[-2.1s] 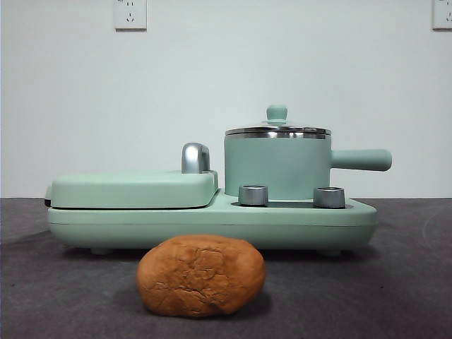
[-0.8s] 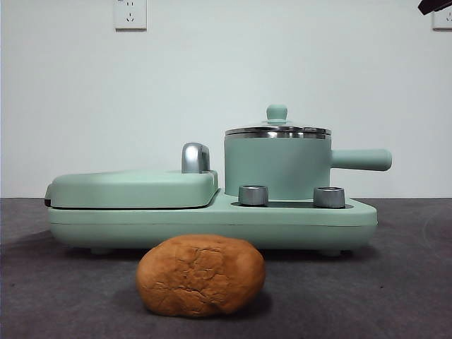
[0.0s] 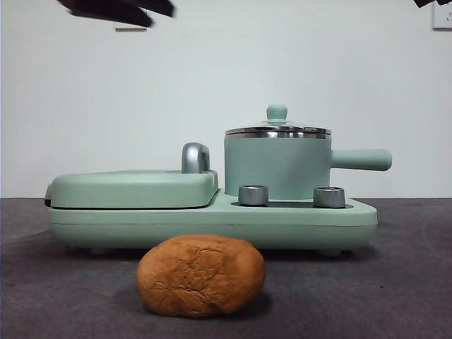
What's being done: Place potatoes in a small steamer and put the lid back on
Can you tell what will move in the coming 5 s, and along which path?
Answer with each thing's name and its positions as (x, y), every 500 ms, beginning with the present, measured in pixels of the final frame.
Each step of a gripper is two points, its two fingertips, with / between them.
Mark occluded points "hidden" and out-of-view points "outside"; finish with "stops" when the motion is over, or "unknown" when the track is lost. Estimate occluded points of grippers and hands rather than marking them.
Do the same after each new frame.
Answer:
glass lid with green knob: (278, 124) (278, 124) (278, 124) (278, 124) (278, 124) (278, 124) (278, 120) (274, 82) (235, 28) (174, 3) (109, 1)
left gripper: (151, 25)/(173, 14) (227, 55)/(250, 46) (268, 76)/(292, 67) (275, 108)/(299, 104) (274, 118)/(295, 113) (278, 119)/(290, 117) (279, 113)/(291, 110) (275, 71)/(287, 67) (269, 37)/(281, 32) outside outside
right gripper: (415, 3)/(420, 7) (415, 3)/(420, 7) (415, 3)/(420, 7) (416, 1)/(420, 6) (416, 1)/(420, 6) (416, 2)/(420, 6) (416, 3)/(420, 7) (414, 4)/(419, 8) (397, 3)/(402, 8) (331, 40)/(341, 49) (257, 125)/(275, 131)

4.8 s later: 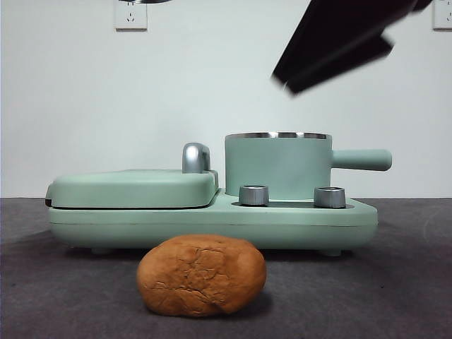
brown potato: (201, 275) (201, 275) (200, 276) (200, 277) (295, 164) (315, 49) (289, 67) (274, 120) hidden hidden hidden
glass lid with green knob: (145, 0) (67, 3) (49, 8) (49, 8) (49, 10) (46, 27) (49, 25) (55, 22) (55, 22) (54, 24) (58, 24)
right gripper: (278, 80)/(293, 94) (231, 180)/(252, 177) (197, 250)/(220, 238) (199, 292)/(243, 260) (289, 165)/(336, 152) (304, 46)/(348, 45) (277, 65)/(314, 64) (263, 121)/(295, 117) (267, 147)/(293, 140) (263, 155)/(294, 148) (294, 25)/(323, 35)

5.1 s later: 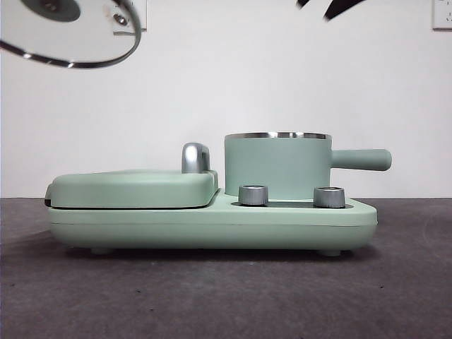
glass lid with green knob: (59, 24) (110, 28) (205, 67) (268, 83) (283, 99) (279, 117) (276, 121) stops
left gripper: outside (113, 12)/(135, 6) (205, 54)/(223, 48) (267, 74)/(281, 68) (284, 91)/(296, 88) (281, 110)/(293, 107) (277, 115)/(289, 112) (279, 119)/(291, 116) (267, 116)/(296, 109) (214, 84)/(246, 63) (138, 89)/(171, 64)

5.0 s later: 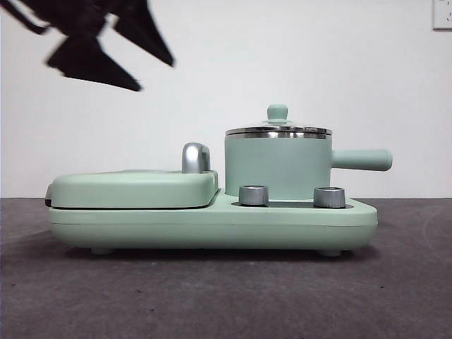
left gripper: (141, 90)/(174, 65) (65, 74)/(100, 45) (29, 80)/(61, 51) (32, 71)/(39, 63) (30, 69)/(36, 61) outside outside outside outside outside outside

